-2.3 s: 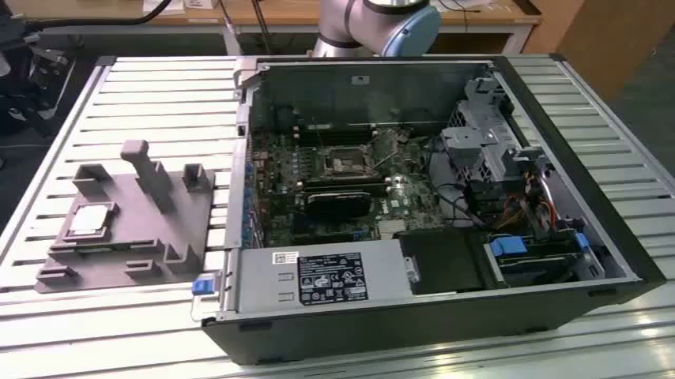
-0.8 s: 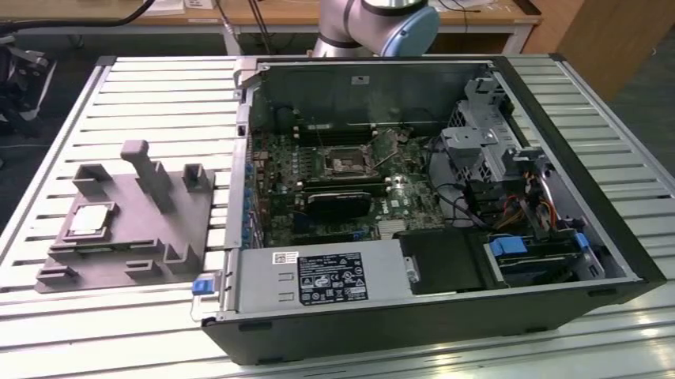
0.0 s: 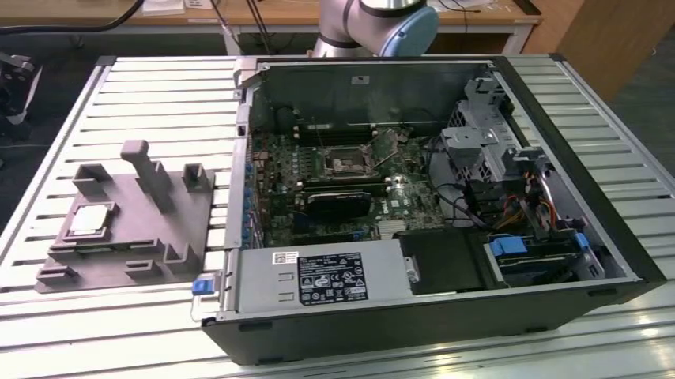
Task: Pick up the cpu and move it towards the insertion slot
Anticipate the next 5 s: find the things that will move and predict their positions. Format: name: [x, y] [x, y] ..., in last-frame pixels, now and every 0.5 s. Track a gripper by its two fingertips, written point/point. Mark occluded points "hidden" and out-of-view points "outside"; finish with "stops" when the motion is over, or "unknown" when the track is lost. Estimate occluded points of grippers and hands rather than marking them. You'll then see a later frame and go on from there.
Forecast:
gripper: [25, 137]/[24, 137] [32, 140]/[13, 141] [42, 142]/[6, 144] [48, 146]/[7, 148] [49, 148]/[9, 150] [51, 149]/[11, 151] [52, 151]/[12, 153] [53, 152]/[14, 155] [54, 154]/[15, 156] stops

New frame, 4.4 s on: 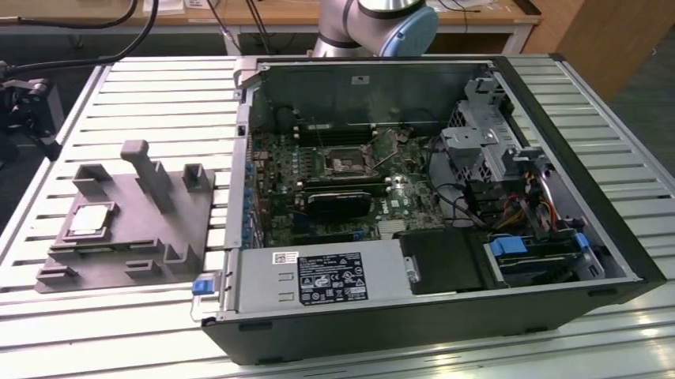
gripper: [56, 155]/[17, 158] [57, 157]/[18, 159] [59, 159]/[20, 161] [60, 161]/[22, 163] [62, 163]/[24, 165] [64, 165]/[26, 167] [66, 168]/[28, 170] [68, 170]/[31, 172] [70, 173]/[33, 175] [72, 175]/[35, 177] [74, 177]/[37, 179]

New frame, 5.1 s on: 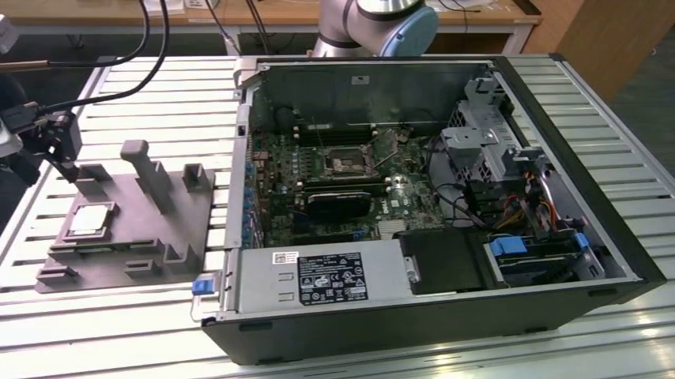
gripper: [74, 177]/[38, 180] [75, 179]/[39, 181] [76, 180]/[41, 183] [77, 181]/[42, 184] [79, 183]/[43, 185] [80, 184]/[44, 186] [82, 187]/[47, 189] [84, 190]/[50, 193] [90, 193]/[51, 196] [96, 196]/[48, 199] [98, 199]/[50, 202]

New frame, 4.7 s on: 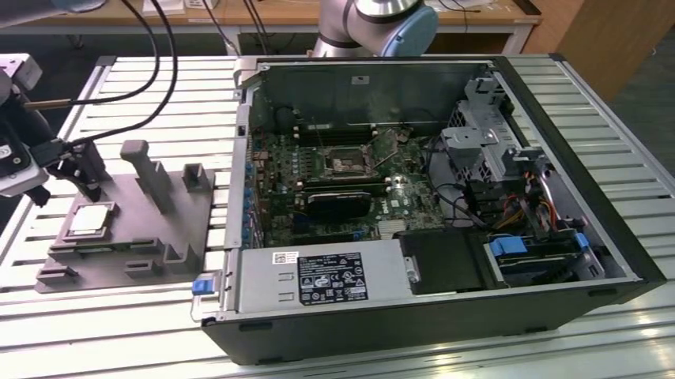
gripper: [96, 197]/[49, 200] [100, 199]/[48, 203] [102, 201]/[50, 204] [103, 202]/[52, 206] [104, 204]/[53, 208] [105, 205]/[54, 209] [106, 206]/[56, 210] [108, 208]/[57, 212] stops

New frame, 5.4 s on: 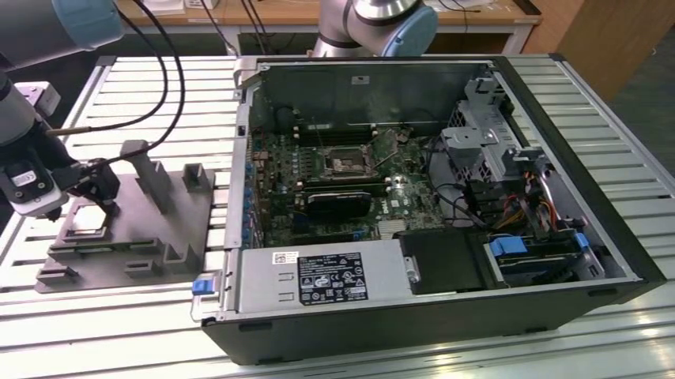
gripper: [111, 211]/[61, 215] [112, 213]/[63, 216] [113, 215]/[64, 219] [113, 217]/[66, 220] [111, 218]/[69, 221] [110, 219]/[73, 221] [109, 219]/[75, 221] [108, 219]/[77, 221] [106, 218]/[75, 220] [104, 215]/[72, 217] [102, 213]/[70, 215]

